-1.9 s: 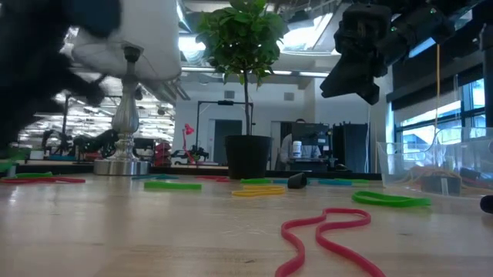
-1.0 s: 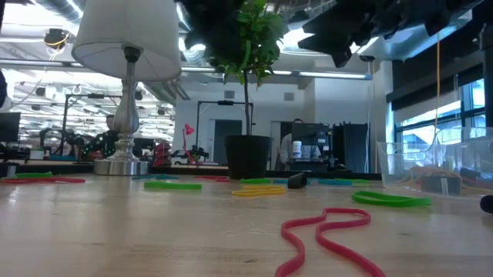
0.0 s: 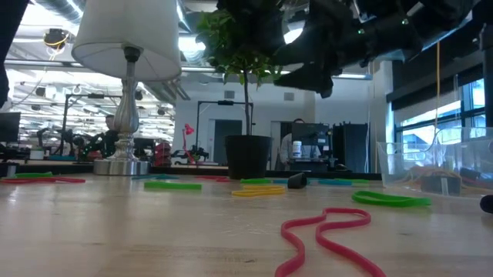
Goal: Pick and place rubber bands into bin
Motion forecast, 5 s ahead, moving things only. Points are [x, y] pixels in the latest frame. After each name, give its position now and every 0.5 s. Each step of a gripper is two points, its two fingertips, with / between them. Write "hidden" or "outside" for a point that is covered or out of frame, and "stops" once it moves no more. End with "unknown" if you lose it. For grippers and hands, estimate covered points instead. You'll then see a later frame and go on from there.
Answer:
green rubber band: [271, 65] [276, 61] [282, 58] [304, 54] [362, 81] [427, 133] [430, 152] [414, 172] [407, 180] stops
robot's left gripper: [288, 62]/[288, 62] [291, 60]/[291, 60] [291, 59]/[293, 58] [273, 52]/[279, 45] [235, 53]/[237, 51] [230, 76]/[230, 76] [201, 62]/[201, 62] [169, 53]/[169, 53] [154, 47]/[154, 47] [152, 46]/[152, 46] [154, 60]/[154, 60]
robot's right gripper: [268, 63]/[273, 82] [270, 75]/[270, 76] [274, 73]/[274, 73] [287, 69]/[287, 69] [352, 90]/[352, 90] [427, 135]/[427, 135] [431, 160]/[433, 160] [426, 157]/[437, 159] [423, 130]/[429, 132] [427, 103]/[427, 103] [430, 104]/[430, 104]

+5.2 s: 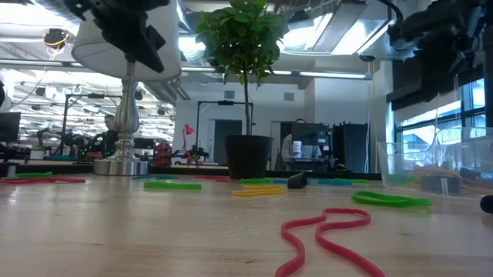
green rubber band: [173, 185] [173, 185] [173, 185] [173, 185] [206, 153] [266, 44] [291, 20] [306, 21] [310, 22] [326, 28] [402, 73]
robot's left gripper: [162, 70]/[161, 70] [203, 73]/[203, 73] [203, 120]/[202, 118] [188, 176]/[183, 180] [195, 174]/[195, 174] [281, 25]/[281, 25] outside [317, 1]/[317, 1] outside [306, 7]/outside [233, 34]/[234, 31]
robot's right gripper: [424, 101]/[424, 101] [408, 82]/[408, 82] [402, 79]/[402, 79] [403, 79]/[403, 79] [399, 78]/[399, 78] [357, 73]/[357, 77] [327, 4]/[317, 28] outside/[293, 23] [296, 14]/[296, 15] [307, 20]/[307, 21] [396, 83]/[396, 83]

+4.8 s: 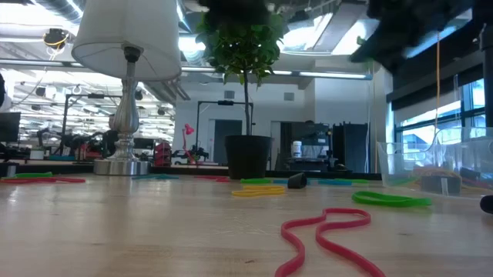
green rubber band: [365, 45] [458, 115] [475, 135] [479, 191] stops
large red rubber band: [329, 242] [329, 242] [329, 242] [329, 242] [329, 242] [329, 242] [329, 242] [329, 242] [329, 242] [325, 242] [299, 148]
robot's left gripper: [267, 21]/[270, 14] [200, 47]/[200, 47] [163, 62]/[163, 62] [159, 55]/[159, 55] [163, 51]/[163, 51] [208, 37]/[208, 37] [299, 77]/[311, 67] [317, 164]/[334, 164] [335, 203]/[347, 211] [328, 212]/[328, 212] [295, 63]/[295, 63]
robot's right gripper: [354, 59]/[354, 59] [462, 133]/[462, 133] outside outside [461, 113]/[462, 115] [454, 51]/[453, 52] [465, 33]/[463, 34] [475, 39]/[472, 42] [473, 53]/[470, 56] [463, 19]/[460, 23] [410, 14]/[407, 19]

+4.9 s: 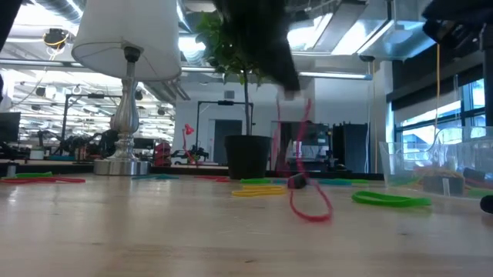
large red rubber band: [300, 158] [293, 104] [305, 73] [315, 43] [343, 48] [388, 81] [450, 145] [460, 171] [458, 175] stops
robot's left gripper: [295, 92]/[296, 92] [293, 35]/[293, 34] [308, 8]/[308, 8] [312, 5]/[312, 5] [312, 4]/[316, 3] [266, 11]/[269, 9] [230, 71]/[230, 71] [191, 70]/[191, 70] [180, 63]/[180, 63] [172, 68]/[172, 68] [175, 70]/[175, 70]
robot's right gripper: [425, 14]/[423, 17] [347, 9]/[341, 28] [294, 28]/[295, 55] [288, 44]/[288, 46] [299, 38]/[299, 38] [375, 73]/[375, 73] [447, 130]/[447, 130] [450, 153]/[454, 154] [448, 129]/[463, 134] [387, 89]/[400, 97] [293, 71]/[301, 79]

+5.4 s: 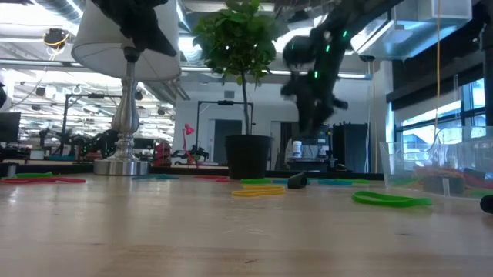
thin dark rubber band: [325, 178] [325, 178] [326, 177] [343, 149] [360, 122] [378, 93] [414, 108] [442, 154] [442, 172] [441, 177] [441, 177]
plant in black pot: [242, 88] [248, 89] [255, 90] stops
robot's left gripper: [175, 54]/[175, 54] [172, 48]/[172, 48] [171, 50]/[171, 49] [166, 54]/[166, 54] [161, 50]/[161, 50] [153, 50]/[153, 50] [144, 52]/[144, 52] [147, 51]/[147, 51] [147, 53]/[147, 53] [152, 22]/[152, 22] outside
robot's right gripper: [301, 133]/[311, 134] [317, 164]/[327, 164] [320, 181]/[330, 180] [328, 179]/[329, 179] [347, 121]/[347, 121] [383, 71]/[384, 71] [434, 75]/[434, 75] [467, 144]/[468, 144] [454, 143]/[463, 140] [420, 105]/[429, 108] [348, 51]/[351, 65]

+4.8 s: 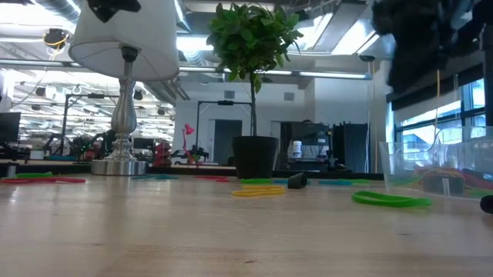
large red rubber band: [43, 180] [43, 180] [43, 180] [43, 180] [43, 180] [43, 180] [48, 178] [67, 169] [169, 130] [257, 106] [270, 96]
robot's left gripper: [139, 9]/[139, 9] [121, 9]/[120, 9] [125, 47]/[125, 47] [137, 71]/[137, 71] [114, 138]/[110, 137] [85, 177]/[84, 176] [77, 187]/[77, 187] [102, 157]/[102, 157] [177, 83]/[177, 83] [262, 49]/[262, 48] [279, 38]/[279, 38]
robot's right gripper: [386, 85]/[392, 94] [311, 25]/[315, 42] [314, 59]/[321, 72] [340, 86]/[347, 94] [341, 87]/[347, 93] [337, 83]/[343, 90] [337, 83]/[343, 90] [338, 84]/[342, 90] [318, 63]/[319, 69] [285, 24]/[284, 35] [285, 20]/[282, 31]

